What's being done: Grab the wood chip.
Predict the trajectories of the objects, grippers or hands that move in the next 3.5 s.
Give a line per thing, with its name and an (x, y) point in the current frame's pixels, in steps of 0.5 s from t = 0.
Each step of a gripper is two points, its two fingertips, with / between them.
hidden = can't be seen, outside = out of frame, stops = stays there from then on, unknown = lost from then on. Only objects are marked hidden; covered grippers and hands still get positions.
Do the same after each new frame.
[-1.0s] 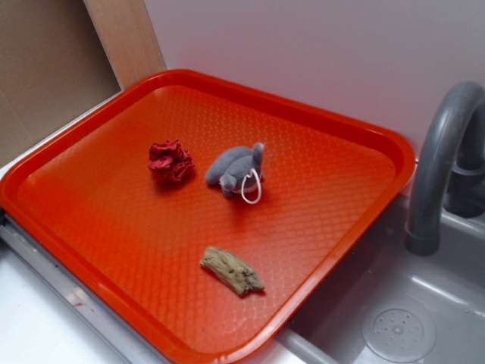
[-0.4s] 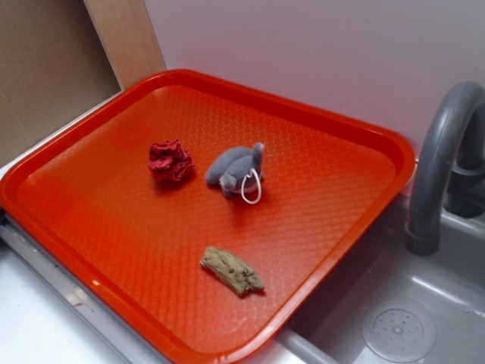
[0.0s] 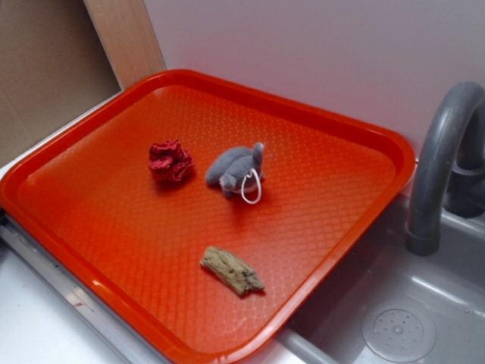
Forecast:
wood chip: (232, 271) (232, 271) (232, 271) (233, 270) (241, 268) (241, 252) (198, 179) (117, 85)
gray plush toy: (236, 171) (236, 171) (236, 171) hidden (236, 171) (236, 169) (232, 156) (233, 171)
robot's right gripper: outside (109, 57)/(76, 98) (214, 155)/(165, 201) (264, 249)/(214, 295) (277, 268)/(232, 311) (263, 293)/(236, 317) (227, 219)/(210, 238) (141, 71)/(139, 82)

